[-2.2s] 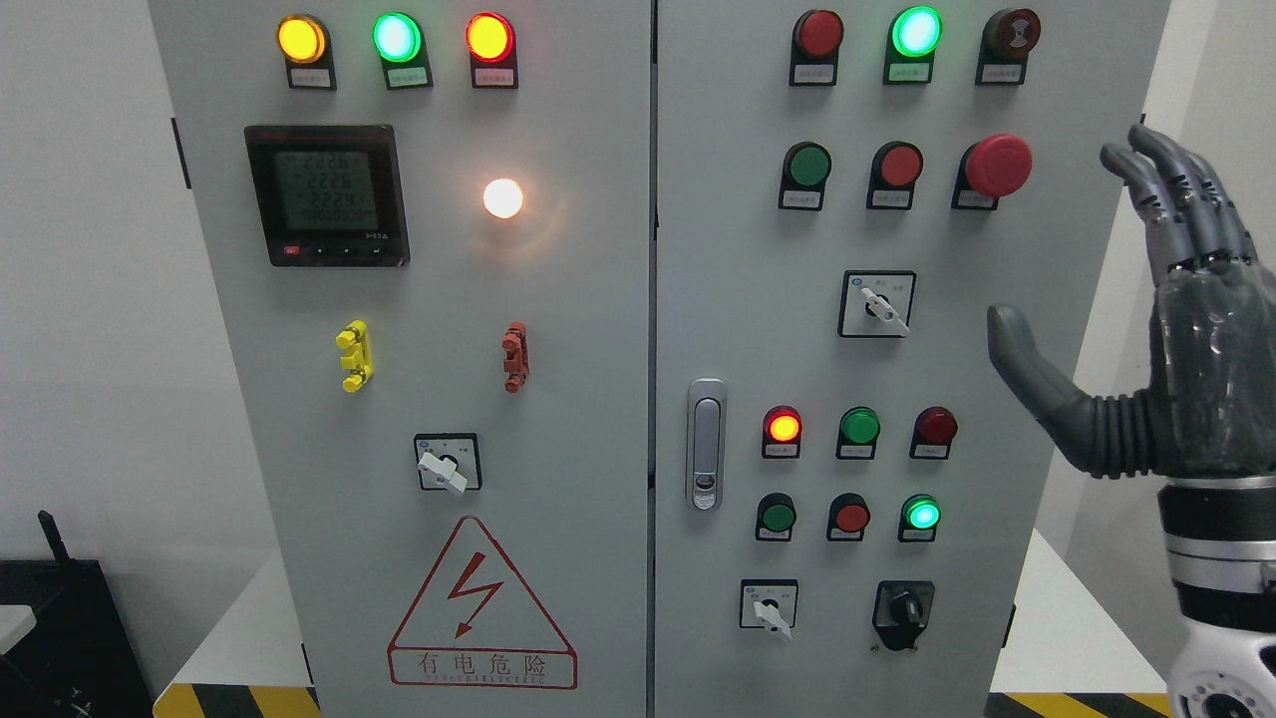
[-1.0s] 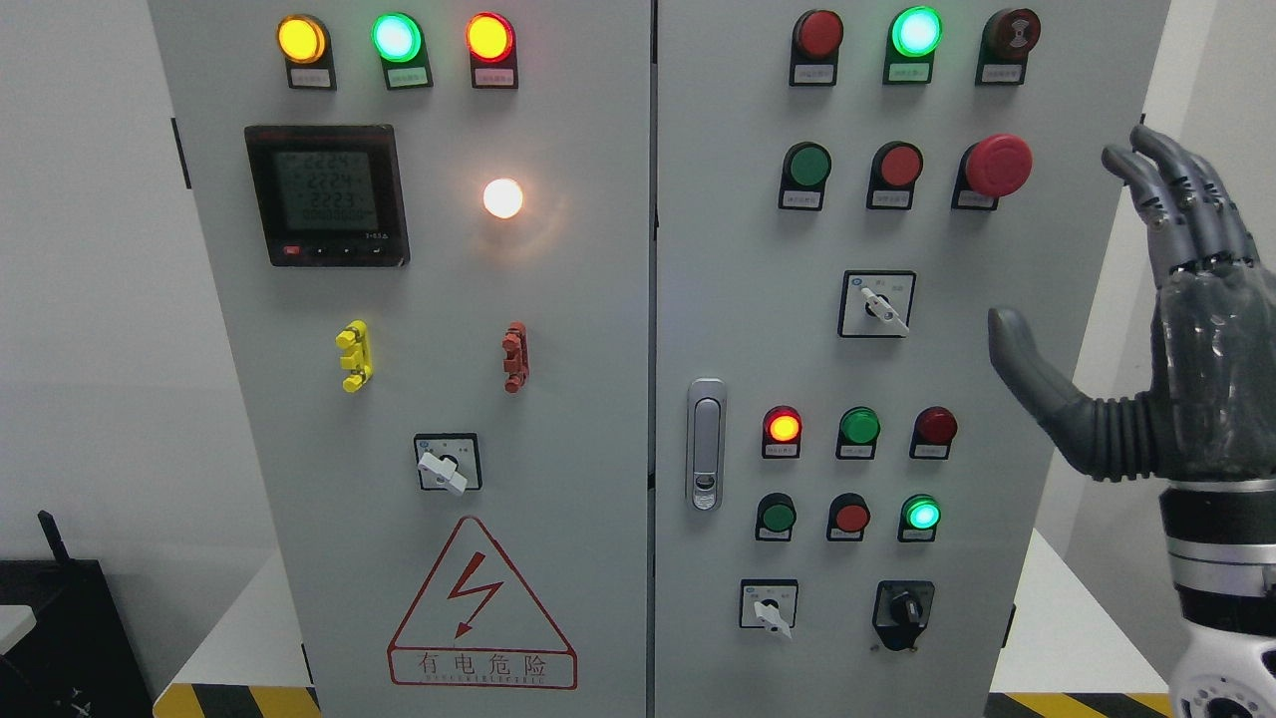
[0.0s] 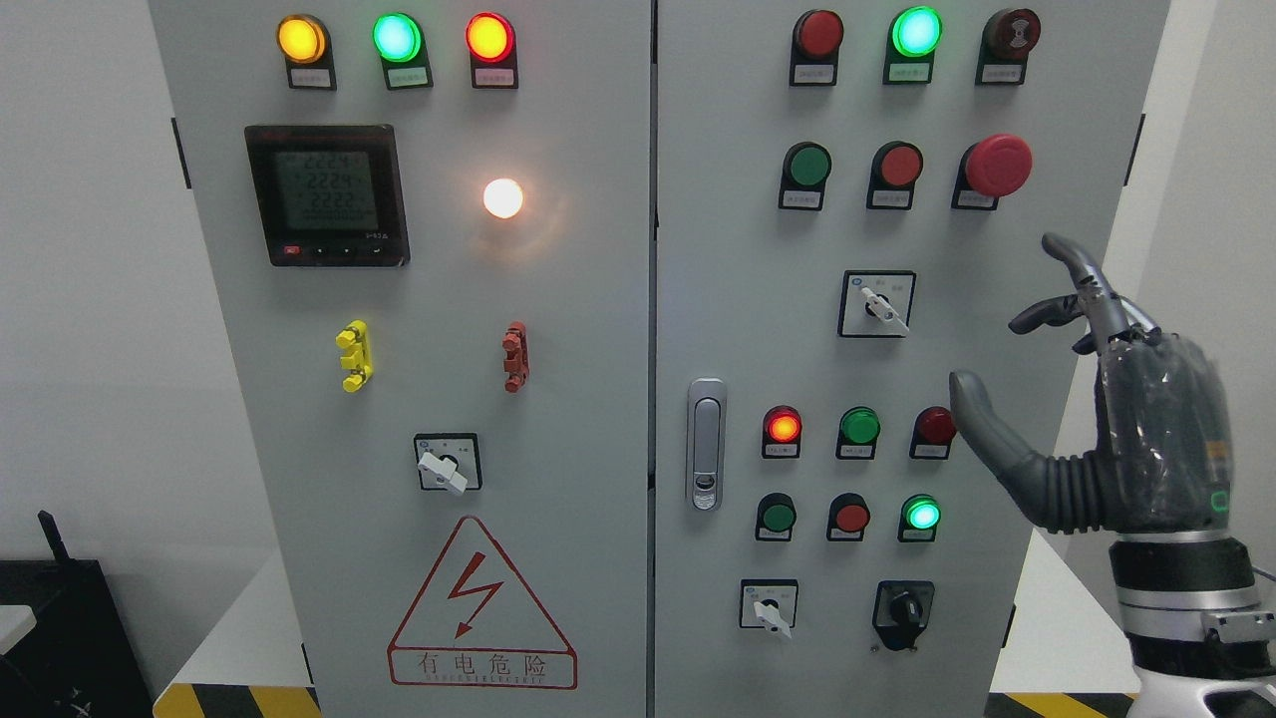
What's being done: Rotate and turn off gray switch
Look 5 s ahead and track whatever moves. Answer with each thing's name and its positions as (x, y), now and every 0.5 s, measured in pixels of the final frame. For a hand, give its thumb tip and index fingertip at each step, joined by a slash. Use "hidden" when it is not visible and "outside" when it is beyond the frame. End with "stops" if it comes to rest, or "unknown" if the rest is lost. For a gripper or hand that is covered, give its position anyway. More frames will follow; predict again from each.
gray five-fingered robot hand: (961, 377)/(1049, 241) (926, 397)/(992, 303) (914, 378)/(974, 316) (899, 360)/(959, 317) (882, 353)/(942, 317) (871, 346)/(931, 317) (864, 337)/(923, 316) (856, 329)/(916, 315) (853, 323)/(912, 315) stops

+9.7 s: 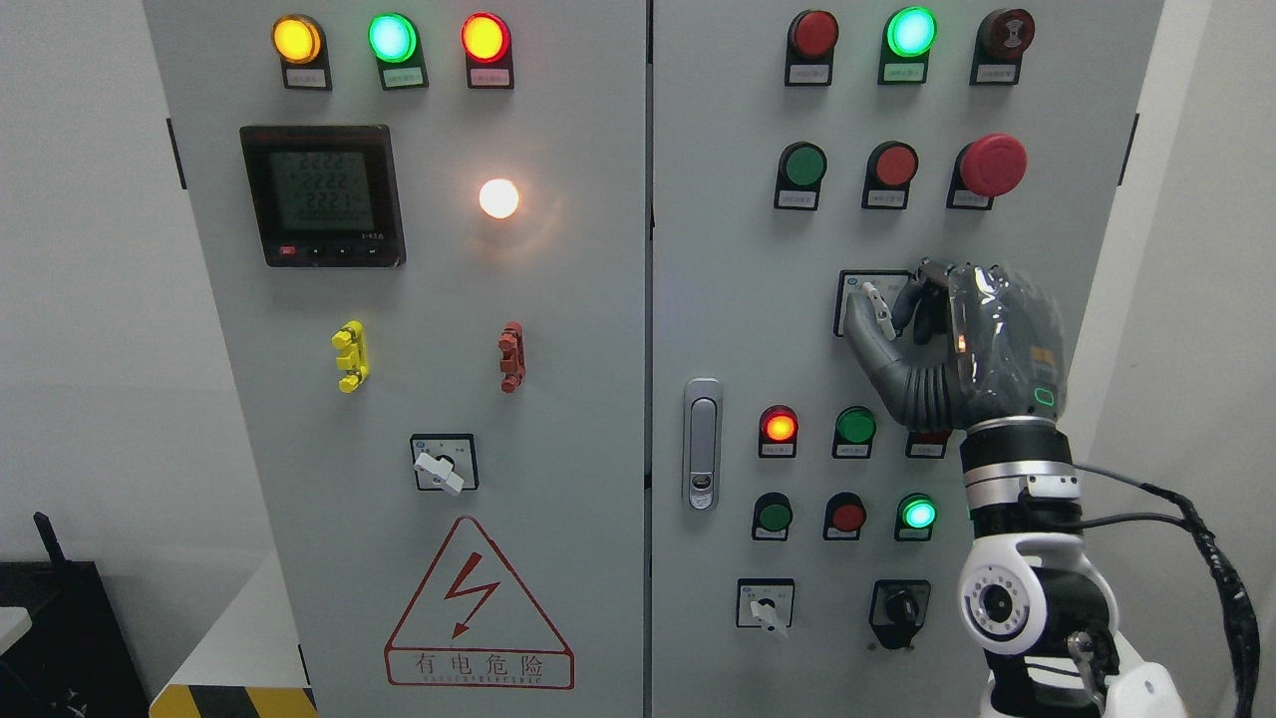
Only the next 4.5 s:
gray five-fingered robot hand: (855, 295)/(895, 321) (859, 291)/(893, 325) (861, 289)/(895, 325) (861, 290)/(897, 324) (861, 291)/(899, 323) (872, 297)/(914, 329) (880, 328)/(919, 340) (883, 394)/(918, 343) (896, 434)/(958, 312) (909, 443)/(985, 303)

